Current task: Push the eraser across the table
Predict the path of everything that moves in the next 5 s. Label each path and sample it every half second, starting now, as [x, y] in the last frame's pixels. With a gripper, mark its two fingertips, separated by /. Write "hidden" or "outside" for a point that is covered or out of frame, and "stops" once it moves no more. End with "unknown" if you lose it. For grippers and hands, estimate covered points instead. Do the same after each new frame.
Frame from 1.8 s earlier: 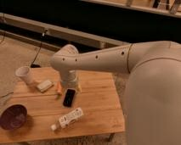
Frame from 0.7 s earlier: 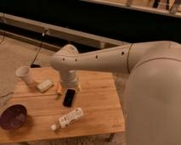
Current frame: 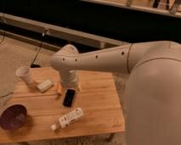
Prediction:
robot's right gripper: [64, 96]/[81, 94] [64, 96]/[81, 94] [64, 96]/[81, 94] [52, 96]/[69, 93] [48, 95]/[52, 94] [52, 100]/[53, 100] [57, 103]/[59, 103] [57, 103]/[58, 102] [58, 103]/[59, 103] [60, 106]/[61, 105] [61, 107]/[62, 106]

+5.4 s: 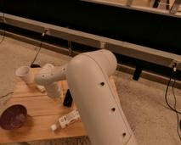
black eraser: [69, 98] [69, 98] [69, 98] [69, 98] [69, 98] [72, 95] hidden hidden hidden hidden [78, 85]
robot's right gripper: [60, 104]/[61, 104] [61, 103]/[62, 103] [64, 103]/[65, 102] [65, 106]/[66, 105] [66, 106]/[67, 106] [68, 103]/[69, 103] [74, 95]/[75, 95] [78, 82]/[80, 81] [77, 79]/[79, 78] [77, 79]/[79, 78] [78, 85]/[80, 85]

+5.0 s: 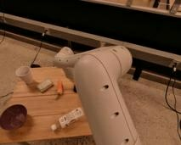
robot's right gripper: [78, 85]/[80, 85] [78, 90]/[80, 90] [77, 93]/[79, 93] [80, 91]/[82, 91] [82, 87]/[84, 87] [83, 84]/[85, 84] [82, 80]/[84, 79] [81, 76]/[83, 76] [81, 76]/[83, 75] [81, 71]/[83, 71] [87, 61]/[89, 60]

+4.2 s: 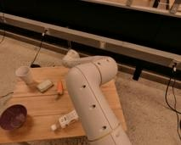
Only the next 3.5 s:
robot's right gripper: [81, 75]/[83, 74] [83, 67]/[85, 67] [86, 57]/[88, 57] [74, 59]/[76, 59] [70, 69]/[73, 70] stops

